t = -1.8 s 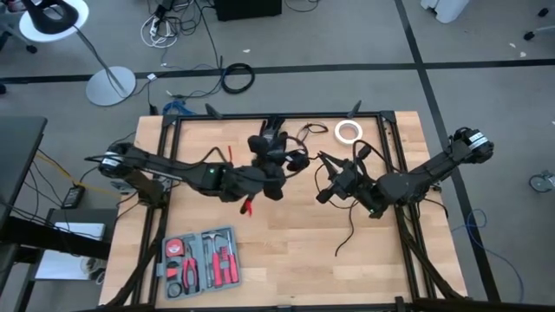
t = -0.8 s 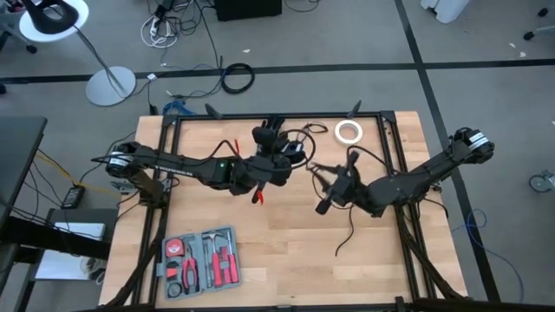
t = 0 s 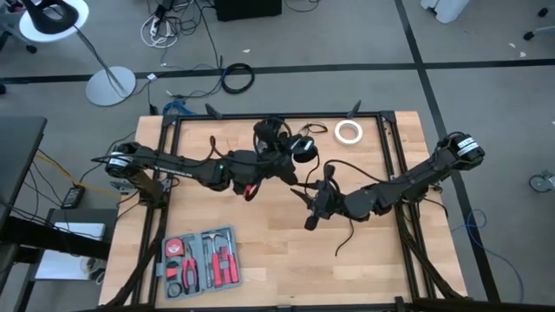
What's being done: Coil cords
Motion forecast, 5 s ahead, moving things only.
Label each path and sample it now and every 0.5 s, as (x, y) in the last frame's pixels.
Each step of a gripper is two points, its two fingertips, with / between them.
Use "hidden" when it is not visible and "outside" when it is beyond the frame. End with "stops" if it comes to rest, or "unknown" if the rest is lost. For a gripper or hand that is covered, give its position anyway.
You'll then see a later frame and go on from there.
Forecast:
robot's right gripper: (292, 189)/(293, 184) (300, 187)/(302, 183) (303, 194)/(305, 191) (310, 200)/(311, 198) (316, 201)/(317, 199) (320, 203)/(321, 201) (321, 205)/(322, 202) (322, 206)/(324, 200) (324, 206)/(325, 202) (326, 201)/(327, 197) (326, 199)/(327, 197)

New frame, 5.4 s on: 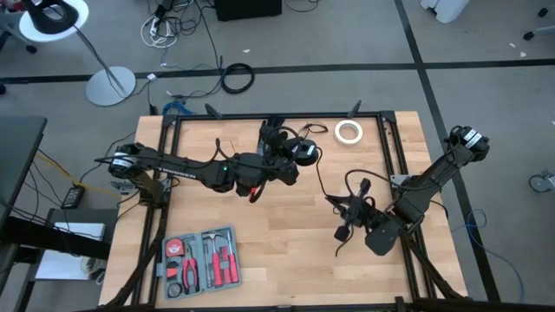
black cord: (325, 183) (323, 182) (319, 181) (316, 180) (316, 180) (316, 179) (313, 182) stops
robot's right gripper: (327, 197)/(327, 197) (329, 199)/(329, 199) (326, 207)/(326, 207) (314, 203)/(314, 203) (314, 195)/(314, 195) (325, 200)/(325, 200) (310, 199)/(310, 199) (305, 195)/(305, 195) (309, 194)/(309, 194) (308, 197)/(308, 197) (301, 198)/(301, 198)

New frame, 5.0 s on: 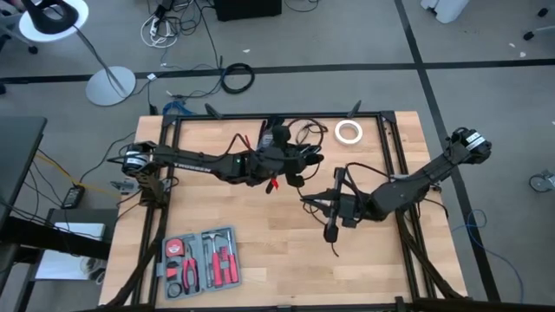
black cord: (313, 185) (314, 185) (318, 185) (322, 185) (327, 185) (324, 188) (322, 190) (323, 193) stops
robot's left gripper: (310, 145)/(310, 145) (318, 143)/(318, 143) (321, 146)/(321, 146) (320, 143)/(320, 143) (321, 131)/(321, 131) (319, 122)/(319, 122) (319, 128)/(319, 128) (320, 134)/(320, 134) stops
robot's right gripper: (301, 198)/(301, 198) (297, 202)/(297, 202) (299, 206)/(299, 202) (309, 225)/(308, 216) (325, 248)/(325, 240) (333, 242)/(334, 235) (349, 215)/(352, 209) (348, 186)/(351, 180) (342, 184)/(345, 177) (335, 184)/(337, 177) (331, 181)/(332, 177)

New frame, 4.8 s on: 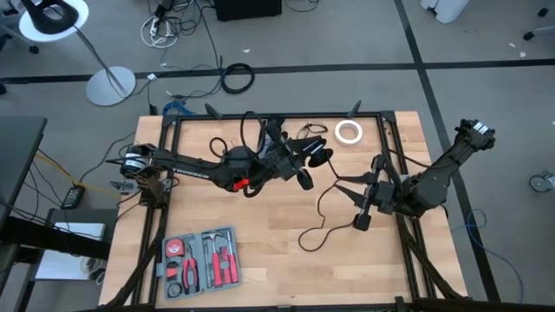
robot's left gripper: (321, 138)/(321, 138) (320, 138)/(320, 138) (321, 139)/(321, 139) (321, 139)/(321, 139) (320, 137)/(320, 137) (320, 137)/(320, 137) (319, 138)/(319, 138) (321, 142)/(321, 142) (324, 148)/(324, 148) (321, 155)/(321, 155) (315, 160)/(315, 160)
robot's right gripper: (334, 184)/(336, 178) (330, 178)/(331, 177) (322, 178)/(322, 178) (307, 175)/(307, 175) (305, 171)/(305, 171) (312, 178)/(312, 178) (303, 172)/(303, 172) (304, 169)/(304, 169) (310, 156)/(310, 155) (329, 160)/(329, 160) (330, 167)/(332, 164)

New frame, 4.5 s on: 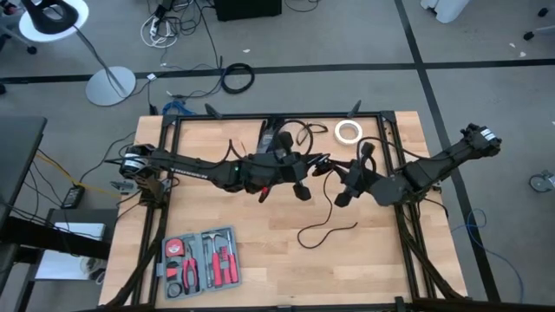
black cord: (323, 199) (320, 203) (318, 206) (319, 211) (319, 212) (319, 212) (321, 207) (325, 200) (326, 191) (320, 191) (316, 190)
robot's left gripper: (321, 155)/(321, 155) (315, 160)/(315, 160) (315, 167)/(315, 167) (319, 175)/(319, 175) (320, 177)/(320, 177) (320, 177)/(320, 177) (318, 178)/(318, 178) (311, 172)/(311, 172) (299, 150)/(299, 150) (295, 141)/(295, 141) (295, 142)/(295, 142)
robot's right gripper: (329, 160)/(329, 160) (330, 167)/(332, 164) (327, 179)/(328, 176) (319, 201)/(320, 198) (309, 203)/(312, 194) (307, 200)/(308, 197) (315, 193)/(315, 192) (342, 181)/(342, 181) (346, 189)/(346, 189) (339, 200)/(339, 200) (335, 200)/(335, 200)

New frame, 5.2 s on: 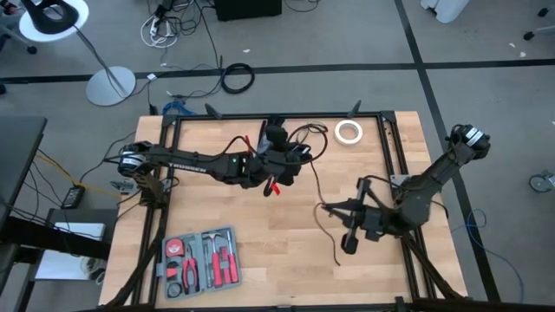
black cord: (314, 190) (310, 191) (313, 194) (314, 191) (315, 189) (316, 187) (316, 185) (322, 185) (328, 186) (329, 188) (323, 192)
robot's left gripper: (297, 143)/(297, 143) (302, 146)/(302, 146) (309, 156)/(309, 156) (298, 153)/(298, 153) (294, 139)/(294, 139) (304, 126)/(304, 126) (314, 128)/(314, 128) (315, 132)/(315, 132) (314, 134)/(314, 134) (315, 137)/(315, 137) (316, 140)/(316, 140)
robot's right gripper: (323, 207)/(323, 207) (301, 206)/(301, 206) (301, 201)/(301, 200) (317, 194)/(317, 194) (319, 209)/(320, 201) (311, 226)/(311, 215) (312, 234)/(310, 225) (330, 238)/(330, 231) (350, 242)/(351, 236) (352, 221)/(354, 215) (363, 213)/(365, 207)

